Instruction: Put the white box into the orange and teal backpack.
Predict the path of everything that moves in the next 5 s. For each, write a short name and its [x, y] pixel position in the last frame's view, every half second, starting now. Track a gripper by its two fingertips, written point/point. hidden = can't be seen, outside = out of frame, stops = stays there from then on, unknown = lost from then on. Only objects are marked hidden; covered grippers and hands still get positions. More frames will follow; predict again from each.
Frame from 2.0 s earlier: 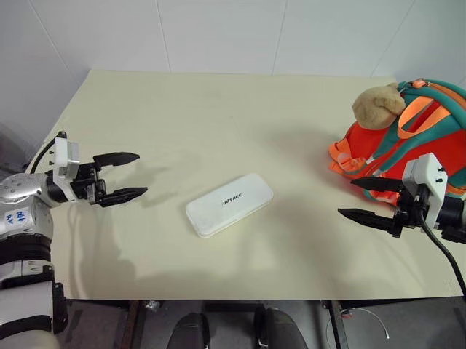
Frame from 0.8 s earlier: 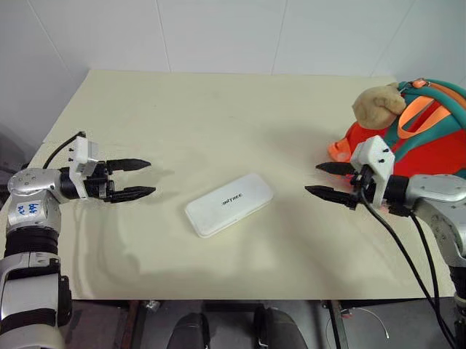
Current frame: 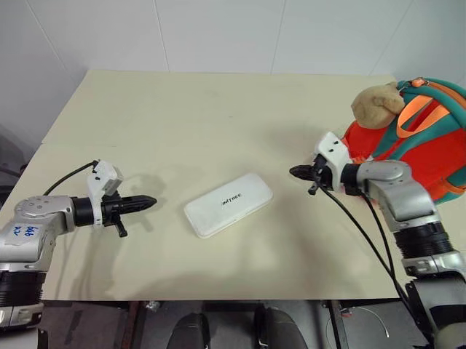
white box: [229, 205] [229, 205] [229, 205] [230, 206] [231, 206] [233, 207] [235, 208] [237, 210] [239, 212] stops
left gripper: [157, 201]/[157, 199] [181, 217]/[180, 214] [186, 228]/[186, 225] [189, 220]/[188, 218] [188, 214]/[188, 211] [189, 212]/[188, 209] [190, 209]/[189, 206] [192, 209]/[191, 206] [194, 210]/[194, 207] [188, 211]/[187, 209] [178, 204]/[173, 195]
right gripper: [289, 172]/[290, 169] [275, 177]/[276, 174] [267, 180]/[268, 178] [271, 191]/[272, 188] [274, 198]/[275, 196] [276, 205]/[278, 202] [279, 211]/[280, 209] [282, 214]/[282, 212] [284, 217]/[285, 214] [297, 212]/[298, 210] [306, 211]/[311, 202]

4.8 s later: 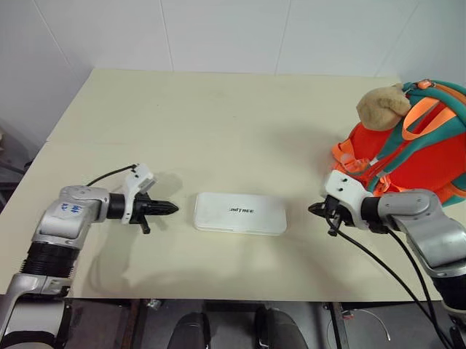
left gripper: [179, 209]/[178, 207] [177, 197]/[166, 177] [180, 186]/[167, 171] [182, 187]/[168, 181] [182, 194]/[171, 193] [188, 204]/[179, 203] [197, 207]/[187, 208] [205, 204]/[195, 210] [209, 200]/[200, 209] [215, 199]/[204, 207] [216, 196]/[205, 205]
right gripper: [308, 209]/[309, 207] [304, 214]/[315, 194] [295, 208]/[312, 194] [284, 211]/[301, 202] [274, 215]/[290, 209] [269, 218]/[285, 211] [268, 220]/[284, 212] [268, 221]/[285, 212] [269, 222]/[286, 214] stops

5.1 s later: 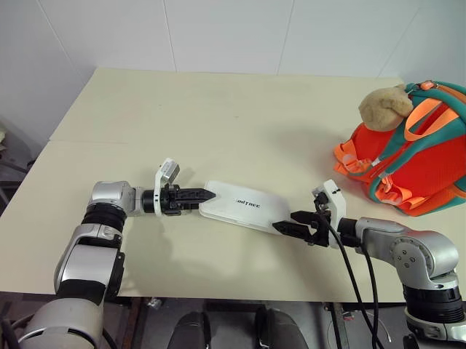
white box: [245, 207] [244, 206] [243, 207] [242, 209] [241, 210] [240, 207] [238, 205] [232, 175] [232, 152] stops
left gripper: [216, 195]/[205, 205] [213, 195]/[204, 200] [212, 200]/[203, 201] [210, 211]/[202, 211] [213, 214]/[204, 215] [217, 206]/[206, 210] [212, 206]/[204, 209] [202, 182]/[196, 187] [200, 164]/[193, 169] stops
right gripper: [272, 224]/[289, 215] [273, 225]/[289, 215] [272, 224]/[288, 214] [270, 220]/[286, 209] [267, 218]/[285, 206] [268, 221]/[286, 209] [271, 218]/[287, 206] [302, 208]/[322, 193] [344, 194]/[371, 182] [362, 181]/[393, 176] [360, 163]/[392, 167]

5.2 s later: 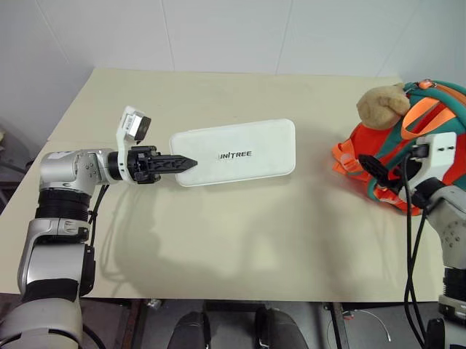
white box: [234, 153] [228, 154] [226, 161] [215, 162] [203, 163] [192, 157] [183, 149] [180, 137] [175, 130] [173, 133] [196, 153]
orange and teal backpack: [417, 147] [412, 143] [406, 138] [389, 139] [371, 141] [338, 163] [309, 184] [307, 177] [307, 176] [309, 173] [310, 172]
beige plush zipper charm: [380, 107] [375, 101] [367, 93] [343, 99] [314, 109] [279, 143] [253, 176] [258, 169] [259, 169] [260, 164] [260, 159]
left gripper: [198, 163]/[191, 167] [192, 164]/[186, 169] [191, 170]/[184, 174] [184, 171]/[178, 175] [175, 170]/[169, 174] [165, 164]/[159, 167] [156, 158]/[150, 160] [149, 148]/[143, 147] [142, 146]/[136, 135] [138, 150]/[133, 136] [162, 164]/[158, 147]
right gripper: [359, 156]/[392, 164] [348, 147]/[377, 153] [345, 140]/[368, 146] [326, 149]/[343, 152] [301, 164]/[314, 162] [288, 207]/[295, 201] [284, 248]/[286, 238] [288, 235]/[290, 228] [286, 232]/[289, 225] [285, 228]/[288, 220] [282, 225]/[286, 218]

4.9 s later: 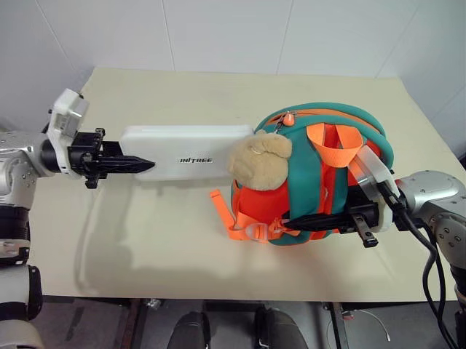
white box: [189, 153] [224, 153] [256, 165] hidden hidden hidden hidden hidden hidden hidden hidden
beige plush zipper charm: [260, 160] [261, 157] [259, 159] [254, 154] [250, 146] [246, 138] [239, 139] [236, 133] [240, 133] [240, 135] [241, 129]
left gripper: [155, 164]/[151, 148] [191, 161]/[189, 144] [238, 166]/[237, 149] [260, 172]/[261, 155] [268, 173]/[272, 156] [274, 175]/[282, 151] [250, 174]/[259, 142] [221, 154]/[217, 116] [226, 144]/[222, 109] [236, 144]/[234, 114] [242, 135]/[237, 114]
right gripper: [282, 225]/[286, 218] [281, 225]/[285, 219] [279, 224]/[283, 218] [276, 223]/[279, 216] [273, 221]/[277, 214] [271, 217]/[275, 212] stops

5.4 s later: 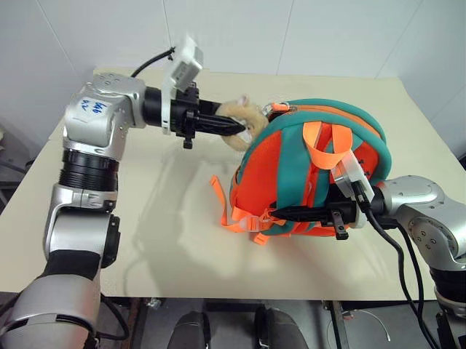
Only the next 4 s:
orange and teal backpack: [309, 167] [304, 166] [296, 165] [290, 167] [289, 167] [293, 167] [298, 171] stops
beige plush zipper charm: [242, 124] [226, 115] [191, 129] [180, 174] [190, 198] [205, 191] [205, 196] [210, 197] [210, 195]
left gripper: [246, 128]/[240, 114] [231, 119]/[221, 103] [196, 135]/[188, 119] [184, 177]/[179, 163] [191, 203]/[190, 189] [205, 194]/[204, 181] [197, 186]/[197, 155] [159, 170]/[151, 142] [151, 158]/[141, 127]
right gripper: [269, 214]/[274, 208] [271, 212]/[275, 207] [272, 214]/[275, 209] [272, 216]/[275, 210] [271, 217]/[275, 211] [271, 214]/[275, 209] [285, 220]/[299, 201] [334, 215]/[342, 183] [392, 198]/[403, 169]

